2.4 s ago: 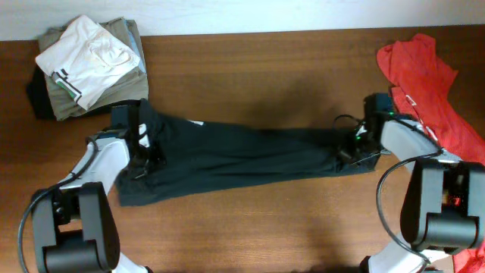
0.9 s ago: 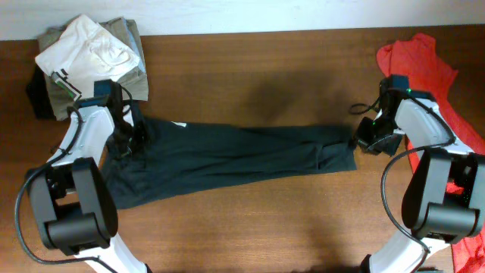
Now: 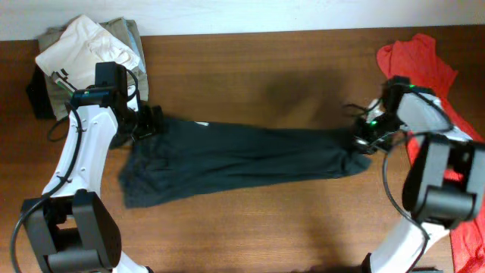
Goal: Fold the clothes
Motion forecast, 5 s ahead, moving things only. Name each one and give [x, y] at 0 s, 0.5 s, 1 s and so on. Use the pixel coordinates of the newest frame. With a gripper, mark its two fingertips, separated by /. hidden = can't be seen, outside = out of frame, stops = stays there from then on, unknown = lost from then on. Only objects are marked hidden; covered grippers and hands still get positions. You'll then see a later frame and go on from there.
dark Nike T-shirt: [226, 158] [219, 157] [213, 155] [213, 155] [213, 155] [213, 155] [214, 156] [205, 148] [237, 147] [253, 151] [262, 155]
robot's left gripper: [129, 140]/[164, 128] [129, 140]/[164, 129] [130, 140]/[164, 129] [130, 141]/[164, 129] [130, 142]/[164, 130] [112, 150]/[141, 135] [156, 151]/[172, 144] [145, 122]/[145, 122] [241, 124]/[241, 124] [279, 161]/[306, 172] [202, 125]/[234, 130]
robot's right gripper: [355, 150]/[355, 150] [274, 143]/[274, 143] [253, 124]/[284, 126] [242, 176]/[242, 176] [232, 146]/[234, 147] [380, 92]/[409, 114] [392, 95]/[420, 118] stops

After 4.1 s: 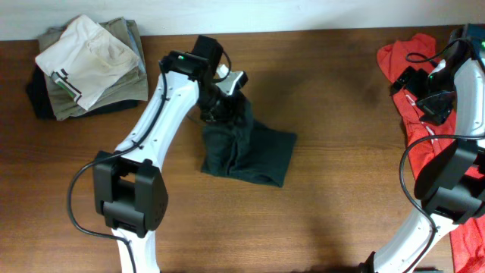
dark Nike T-shirt: [246, 148] [255, 152] [264, 155] [270, 158] [271, 160] [275, 165] [283, 173] [291, 180] [296, 180] stops
robot's left gripper: [248, 123]/[248, 123] [286, 160]/[313, 174] [213, 137]/[242, 142] [253, 153]/[253, 153] [283, 198]/[302, 213] [256, 149]/[280, 161] [291, 159]/[291, 159] [314, 182]/[322, 189] [287, 161]/[303, 171] [297, 203]/[297, 203] [313, 216]/[313, 216]

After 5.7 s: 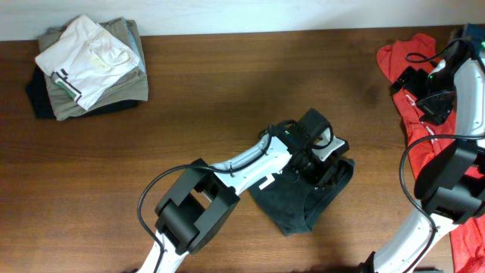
dark Nike T-shirt: [298, 183] [298, 183] [275, 157] [245, 124] [216, 92] [150, 59] [103, 49] [89, 49] [87, 51] [86, 52] [84, 54]
robot's left gripper: [335, 185]/[335, 185] [329, 145]/[341, 151] [262, 138]/[283, 144] [288, 163]/[288, 163] [191, 80]/[192, 80] [105, 25]/[106, 25] [58, 47]/[59, 47] [25, 41]/[25, 41] [48, 45]/[48, 45] [99, 46]/[99, 46] [81, 37]/[121, 24]
robot's right gripper: [392, 95]/[420, 118] [392, 95]/[420, 118] [392, 95]/[420, 118] [392, 95]/[420, 118] [392, 95]/[420, 118] [392, 95]/[420, 118] [392, 95]/[420, 118] [392, 95]/[420, 118] [392, 95]/[420, 118] [392, 95]/[420, 118] [383, 84]/[405, 111]

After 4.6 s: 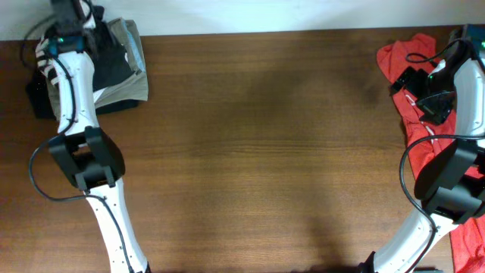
robot's left gripper: [97, 32]/[106, 30] [83, 44]/[123, 31] [84, 45]/[123, 31] [84, 45]/[123, 32] [84, 45]/[123, 32] [84, 45]/[123, 32] [101, 69]/[144, 59] [115, 147]/[163, 149] [120, 175]/[161, 172] stops
robot's right gripper: [392, 94]/[420, 118] [381, 83]/[406, 110] [365, 123]/[412, 135] [358, 157]/[400, 161] [349, 157]/[388, 155] [341, 165]/[378, 165] stops

